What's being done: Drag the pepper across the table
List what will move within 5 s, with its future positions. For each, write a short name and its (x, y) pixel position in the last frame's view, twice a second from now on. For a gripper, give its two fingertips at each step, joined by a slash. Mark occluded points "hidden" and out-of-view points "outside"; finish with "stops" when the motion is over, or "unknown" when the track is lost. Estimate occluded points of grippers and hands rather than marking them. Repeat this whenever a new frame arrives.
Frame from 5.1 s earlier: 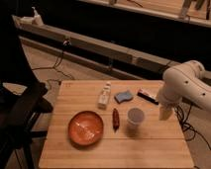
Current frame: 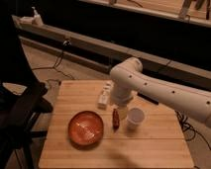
robot's right gripper: (120, 121)/(108, 106) (121, 125)/(111, 109) (118, 127)/(106, 113) (118, 131)/(108, 116) (117, 132)/(105, 118) (113, 136)/(102, 121) (117, 128)/(105, 115) (125, 121)/(112, 109) (123, 123)/(110, 112) (122, 126)/(110, 114) (122, 126)/(109, 115)

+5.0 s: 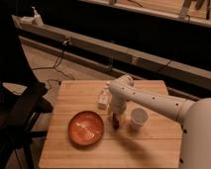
robot's right gripper: (122, 126)/(109, 115) (122, 126)/(109, 116) (122, 127)/(110, 116) (122, 127)/(110, 116) (123, 127)/(110, 116) (123, 127)/(110, 116) (123, 127)/(111, 116) (123, 126)/(110, 116) (122, 123)/(111, 119) (119, 122)/(113, 118) (115, 120)/(114, 120)

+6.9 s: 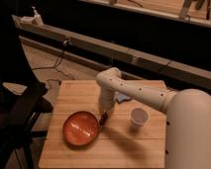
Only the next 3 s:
dark red pepper: (105, 117) (103, 117) (102, 117) (97, 116) (98, 114) (94, 114) (91, 115)
red-brown bowl: (81, 129) (81, 129) (80, 129) (75, 131) (75, 131) (72, 132) (70, 133)
robot's right gripper: (107, 118)/(106, 118) (106, 118)/(104, 118) (104, 117)/(103, 117) (100, 116)/(99, 115) (100, 115)/(99, 115) (94, 115)/(92, 115) (93, 116)/(91, 115)

